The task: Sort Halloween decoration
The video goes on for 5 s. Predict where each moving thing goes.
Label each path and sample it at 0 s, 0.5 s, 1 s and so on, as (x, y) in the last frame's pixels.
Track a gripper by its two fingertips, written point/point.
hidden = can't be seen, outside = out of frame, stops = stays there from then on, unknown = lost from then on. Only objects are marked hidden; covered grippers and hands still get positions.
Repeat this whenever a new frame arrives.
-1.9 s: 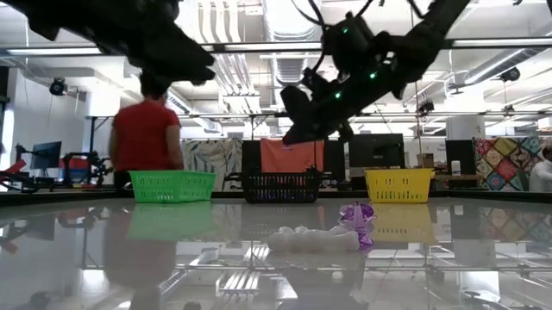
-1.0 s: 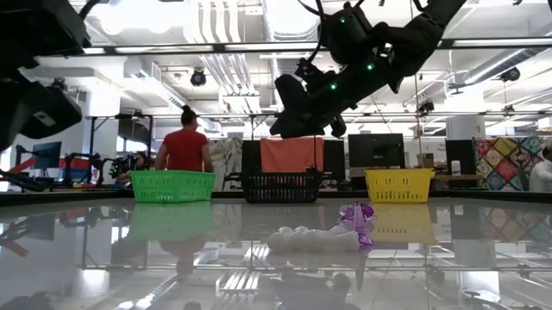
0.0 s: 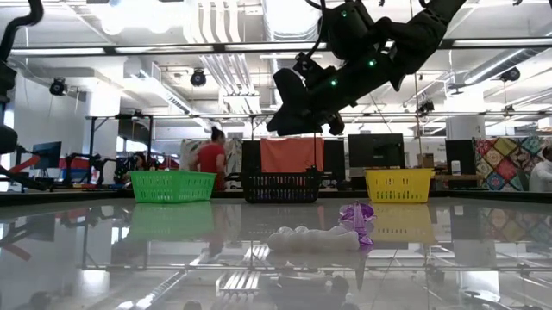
robot's left gripper: outside outside (127, 97)/(127, 97) (170, 141)/(170, 141) (166, 168)/(166, 168) (165, 168)/(168, 170) (204, 108)/(206, 106) (228, 66)/(228, 61) (234, 79)/(235, 75) stops
robot's right gripper: (267, 129)/(276, 133) (266, 126)/(275, 129) (269, 87)/(277, 93) (273, 90)/(281, 96) (275, 94)/(283, 99) (289, 88)/(297, 96) (326, 113)/(331, 123) (491, 152)/(491, 162) outside outside outside

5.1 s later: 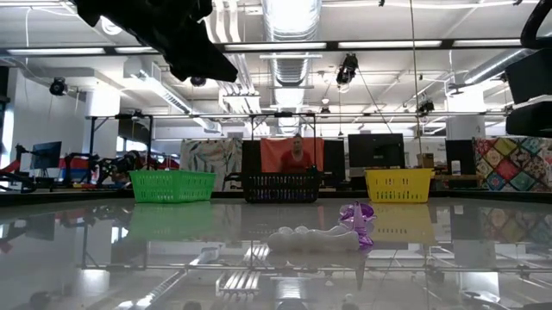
robot's left gripper: (234, 79)/(235, 75) (240, 44)/(241, 39) outside outside outside outside (189, 19)/(188, 11) (212, 47)/(211, 40) (221, 63)/(220, 56) stops
robot's right gripper: outside (435, 132)/(435, 132) (252, 86)/(252, 87) (198, 121)/(199, 122) (177, 135)/(182, 136) (175, 124)/(187, 127) (219, 112)/(226, 114) (337, 109)/(341, 117) (505, 116)/(509, 127) outside outside

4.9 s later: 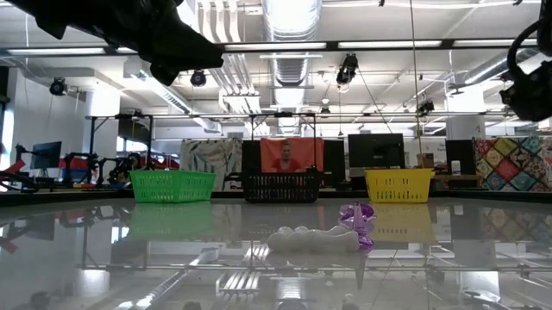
robot's left gripper: (221, 62)/(220, 57) (221, 62)/(221, 56) (224, 55)/(223, 49) (225, 51)/(225, 45) (225, 51)/(225, 44) (225, 52)/(224, 45) (244, 68)/(245, 62) (274, 95)/(272, 91) (321, 140)/(320, 138) (352, 167)/(351, 167) (345, 196)/(344, 199)
robot's right gripper: outside outside outside (332, 117)/(332, 117) (299, 144)/(300, 144) (294, 131)/(301, 133) (292, 74)/(295, 78) (320, 54)/(320, 60) (350, 35)/(348, 42) (391, 19)/(385, 28) (402, 26)/(396, 34)

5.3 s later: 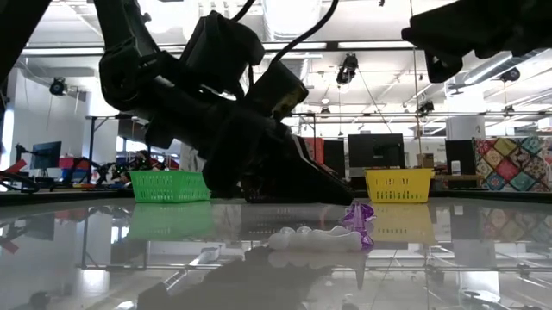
purple translucent ring: (352, 213) (355, 213) (358, 213) (339, 191) (239, 191) (175, 202) stops
robot's left gripper: (349, 194)/(348, 197) (356, 204)/(356, 207) (350, 215)/(351, 216) (341, 189)/(341, 189) (274, 136)/(274, 136) (213, 149)/(213, 149) (176, 157)/(176, 157) (164, 181)/(171, 181) (155, 193)/(171, 196) (160, 199)/(175, 202) (168, 203)/(171, 203)

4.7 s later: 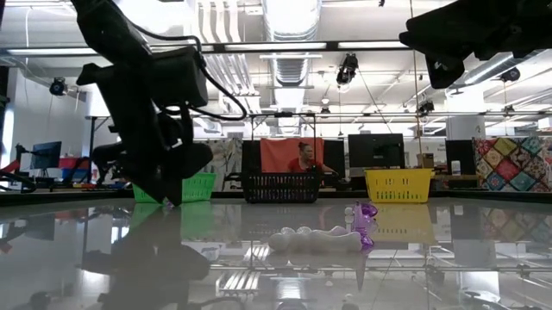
purple translucent ring: (169, 203) (176, 203) (208, 168) (245, 143) (256, 146) (257, 160) hidden hidden hidden hidden hidden
robot's left gripper: (162, 202)/(176, 205) (170, 203)/(170, 203) (188, 176)/(188, 176) (250, 133)/(250, 133) (252, 144)/(252, 144) (251, 146)/(255, 144) (261, 122)/(266, 116) (248, 42)/(249, 31) (202, 29)/(199, 14) (194, 33)/(190, 16) (197, 38)/(193, 23)
robot's right gripper: (404, 30)/(398, 39) (403, 31)/(398, 40) (403, 31)/(398, 40) (403, 31)/(398, 40) (400, 34)/(395, 43) (400, 35)/(395, 43) (394, 42)/(391, 51) (370, 77)/(371, 82) (360, 120)/(361, 122) (364, 168)/(364, 167) (360, 195)/(360, 190)

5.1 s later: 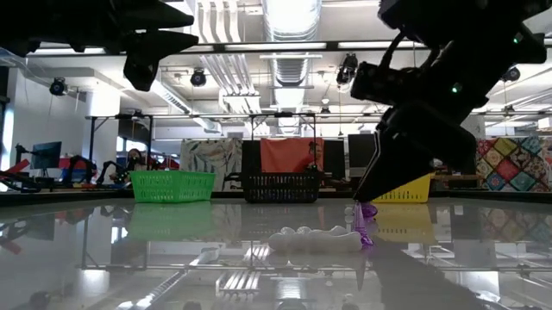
small white ring: (353, 211) (339, 193) (326, 174) (308, 148) (272, 91) (267, 78) (263, 65) (260, 54) hidden hidden hidden
robot's left gripper: (197, 38)/(193, 23) (197, 40)/(194, 25) (197, 50)/(194, 37) (211, 71)/(209, 61) (222, 68)/(218, 58) (257, 58)/(256, 49) (255, 51)/(254, 47) (255, 49)/(255, 49) (251, 70)/(251, 70) (201, 131)/(201, 131) (177, 163)/(178, 163)
robot's right gripper: (357, 200)/(357, 195) (356, 215)/(356, 211) (348, 207)/(348, 206) (309, 152)/(309, 152) (270, 91)/(270, 91) (257, 49)/(257, 49) (257, 50)/(257, 50) (257, 50)/(257, 51) (260, 61)/(262, 68) (267, 73)/(272, 80) (266, 72)/(272, 80)

